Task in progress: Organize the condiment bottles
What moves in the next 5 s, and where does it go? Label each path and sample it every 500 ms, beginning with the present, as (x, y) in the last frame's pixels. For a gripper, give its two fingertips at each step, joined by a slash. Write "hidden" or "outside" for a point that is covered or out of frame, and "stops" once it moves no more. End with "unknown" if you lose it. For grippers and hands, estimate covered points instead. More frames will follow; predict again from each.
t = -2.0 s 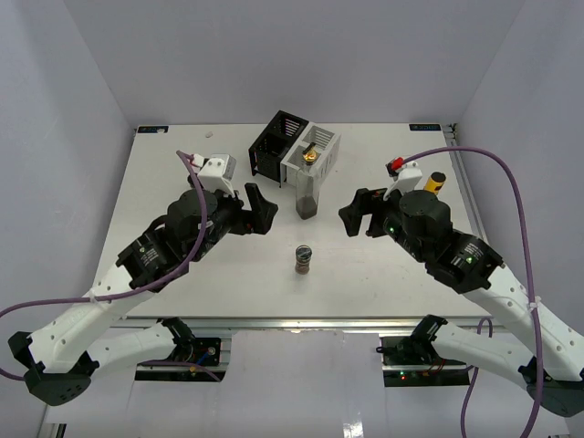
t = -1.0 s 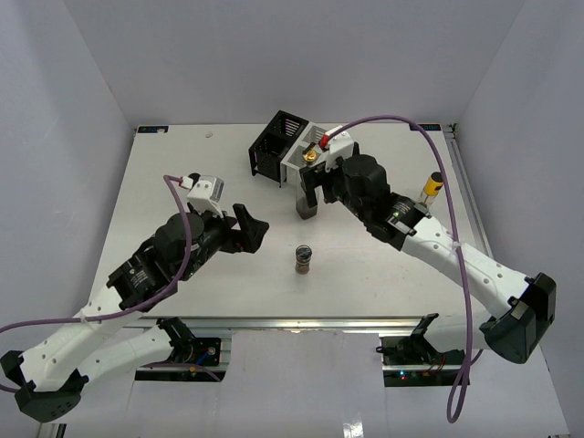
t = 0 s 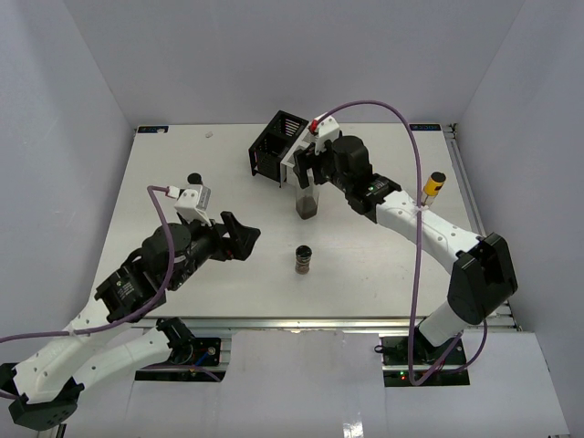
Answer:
glass bottle with gold spout: (308, 184) (308, 184) (312, 184) (326, 177) (341, 138) (344, 110) (337, 99) (331, 98) (322, 109) (322, 126) (322, 122)
robot's left gripper: (230, 226)/(259, 230) (232, 226)/(261, 230) (232, 226)/(261, 230) (234, 227)/(263, 230) (236, 225)/(266, 229) (237, 223)/(266, 228) (240, 223)/(270, 228) (241, 222)/(271, 227) (242, 221)/(272, 226) stops
robot's right gripper: (295, 167)/(319, 154) (301, 160)/(312, 154) (305, 161)/(316, 154) (318, 155)/(329, 148) (333, 105)/(346, 98) (340, 71)/(352, 66) (332, 68)/(342, 62) (322, 66)/(331, 58) (316, 81)/(323, 73) (313, 108)/(319, 100) (312, 113)/(328, 94)

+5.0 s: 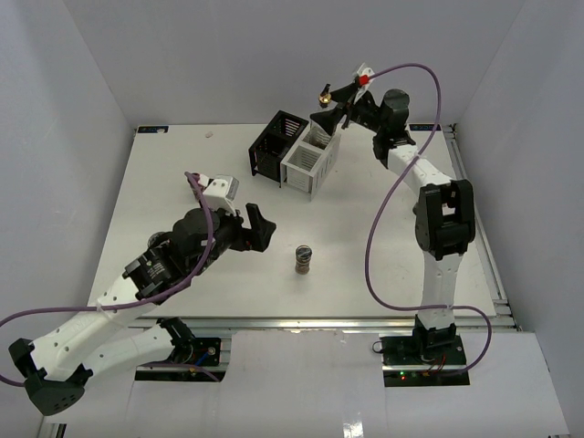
beige jar with silver lid: hidden (169, 255) (169, 255) (169, 255) (169, 255) (169, 255) (169, 255) (193, 209) (243, 142) (273, 108) (284, 107)
robot's left gripper: (244, 218)/(274, 224) (239, 185)/(272, 183) (188, 205)/(213, 193) (148, 233)/(172, 210) (148, 254)/(170, 230) (154, 258)/(176, 236) (154, 254)/(171, 237) (160, 222)/(180, 207) (237, 128)/(260, 123) (257, 96)/(279, 96) (273, 88)/(294, 89)
robot's right gripper: (312, 114)/(328, 94) (345, 118)/(370, 108) (332, 200)/(357, 187) (333, 213)/(358, 198) (336, 213)/(360, 196) (335, 213)/(359, 197) (335, 213)/(359, 197) (335, 213)/(359, 196) (338, 206)/(364, 191) (346, 206)/(373, 193) (349, 208)/(377, 195)

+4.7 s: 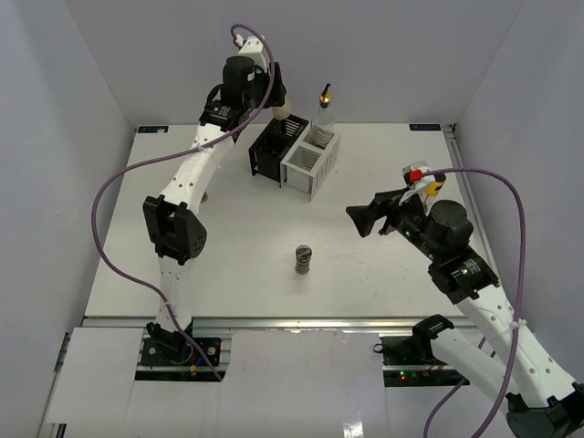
beige jar with silver lid: (279, 102) (287, 109) (289, 114) (288, 120) hidden hidden (287, 128) stops
robot's left gripper: (263, 89)/(285, 90) (276, 92)/(296, 93) (275, 97)/(296, 99) (277, 107)/(297, 110) (279, 121)/(298, 124) (277, 117)/(301, 121) (255, 111)/(283, 111) (180, 183)/(206, 173) (179, 191)/(201, 181) (183, 189)/(205, 180) (186, 182)/(205, 176)
robot's right gripper: (347, 207)/(375, 194) (352, 207)/(381, 194) (355, 208)/(385, 196) (357, 209)/(387, 197) (358, 209)/(388, 197) (359, 209)/(389, 197) (359, 209)/(389, 197) (354, 215)/(382, 201) stops

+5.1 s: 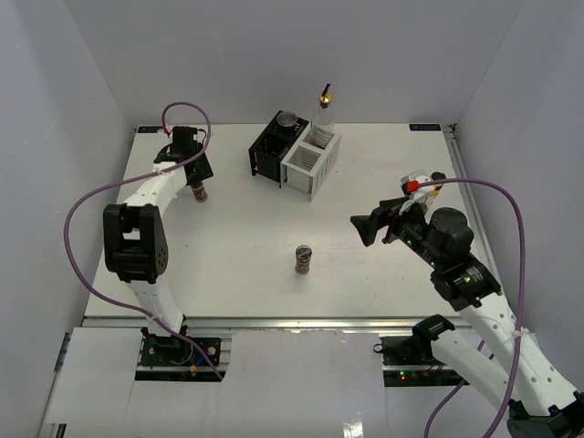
spice jar with plain black cap: (197, 187) (198, 189) (224, 157) (253, 132) (268, 131) (271, 142) hidden hidden hidden (271, 151) (271, 151)
robot's left gripper: (186, 182)/(204, 176) (189, 183)/(202, 178) (207, 147)/(221, 143) (248, 115)/(263, 114) (260, 123)/(274, 123) (266, 130)/(279, 132) (264, 139)/(277, 141) (262, 138)/(283, 141) (264, 135)/(286, 138) (271, 206)/(293, 211) (287, 231)/(312, 241)

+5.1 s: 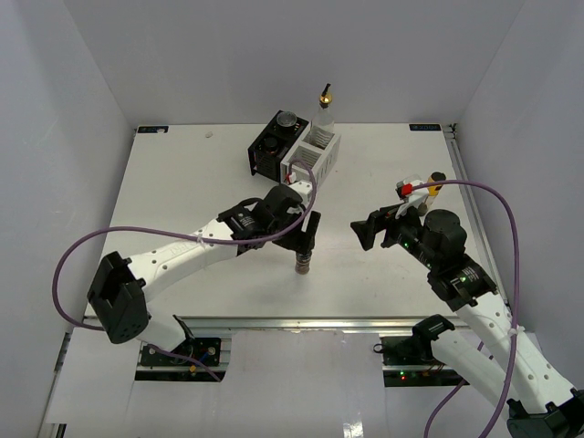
spice jar with shiny dark cap: (303, 259) (303, 259) (303, 259) (301, 256) hidden (261, 131) (262, 135) (264, 139) (265, 147) (265, 153) (265, 154)
robot's left gripper: (288, 234)/(312, 245) (289, 244)/(313, 256) (292, 251)/(313, 261) (296, 251)/(310, 257) (280, 156)/(296, 158) (259, 126)/(274, 128) (256, 131)/(270, 133) (257, 135)/(272, 137) (258, 137)/(272, 139) (254, 140)/(276, 144) (257, 136)/(283, 140)

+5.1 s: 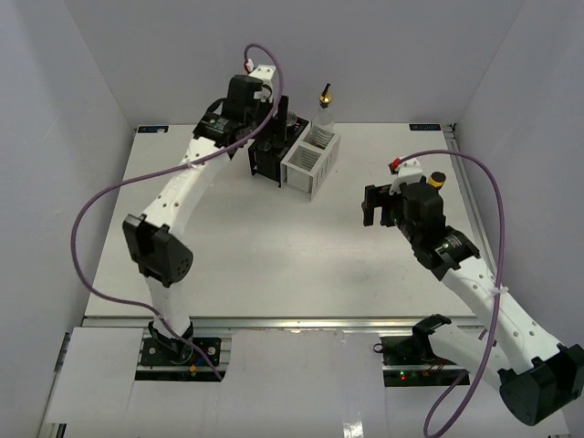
slim bottle with yellow top: (429, 193) (429, 193) (429, 193) (429, 193) (429, 193) (428, 193) (380, 165) (326, 132) (309, 134) (310, 147) (306, 157)
robot's left gripper: (256, 126)/(284, 130) (266, 222)/(288, 228) (259, 229)/(281, 236) (257, 230)/(280, 237) (257, 231)/(280, 238) (256, 230)/(279, 238) (248, 229)/(275, 236) (238, 225)/(266, 231) (238, 228)/(266, 234) stops
robot's right gripper: (364, 204)/(397, 197) (431, 170)/(466, 177) (430, 171)/(463, 178) (421, 180)/(453, 184) (422, 183)/(449, 185) (428, 182)/(444, 183) (390, 152)/(406, 150) (327, 126)/(341, 120) (304, 127)/(318, 120) (305, 141)/(317, 134) (297, 152)/(310, 146)

